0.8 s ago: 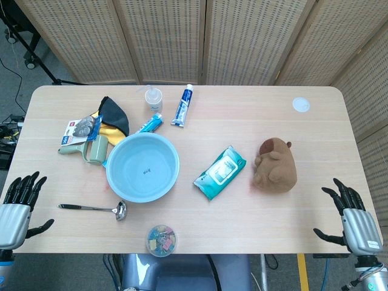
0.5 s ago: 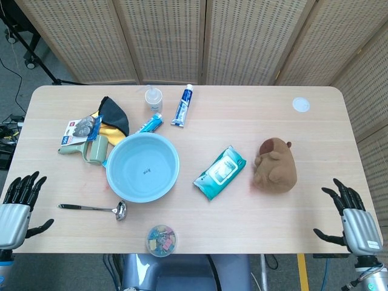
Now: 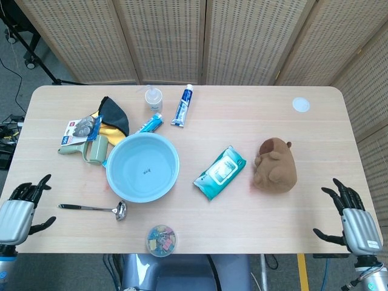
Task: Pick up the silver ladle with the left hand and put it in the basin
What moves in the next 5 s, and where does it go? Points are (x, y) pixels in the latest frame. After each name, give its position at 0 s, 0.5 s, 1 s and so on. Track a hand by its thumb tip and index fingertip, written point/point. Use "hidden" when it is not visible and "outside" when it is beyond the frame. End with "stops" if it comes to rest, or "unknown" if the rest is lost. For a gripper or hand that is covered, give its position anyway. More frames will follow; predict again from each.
silver ladle with black handle: (93, 209) (93, 209) (93, 209) (93, 209) (93, 209) (93, 209) (93, 209) (94, 208) (91, 206) (85, 201) (88, 182)
left robot hand: (55, 218)/(50, 175) (65, 216)/(63, 174) (64, 217)/(66, 193) (68, 214)/(70, 197) (71, 212)/(74, 200) (73, 211)/(76, 200) (76, 210)/(78, 202) (77, 207)/(78, 204) (73, 204)/(74, 200) (65, 198)/(66, 194) (65, 177)/(67, 173)

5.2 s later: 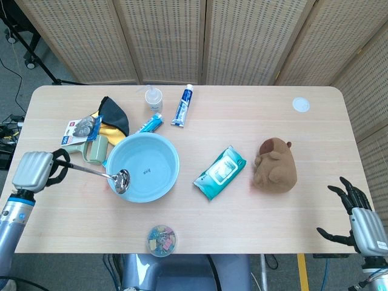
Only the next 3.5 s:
silver ladle with black handle: (92, 173) (107, 156) (124, 154) (135, 152) (139, 154) (142, 154) (145, 157) (141, 158)
left robot hand: (67, 167)/(69, 162) (82, 150)/(83, 145) (100, 147)/(102, 142) (114, 145)/(116, 141) (123, 146)/(125, 141) (129, 147)/(131, 143) (131, 149)/(133, 145) (121, 148)/(123, 143)
right robot hand: (317, 228)/(328, 186) (318, 227)/(329, 185) (320, 225)/(331, 184) (321, 225)/(334, 183) (323, 224)/(336, 182) (323, 224)/(337, 182) (323, 224)/(336, 183) (321, 225)/(333, 184)

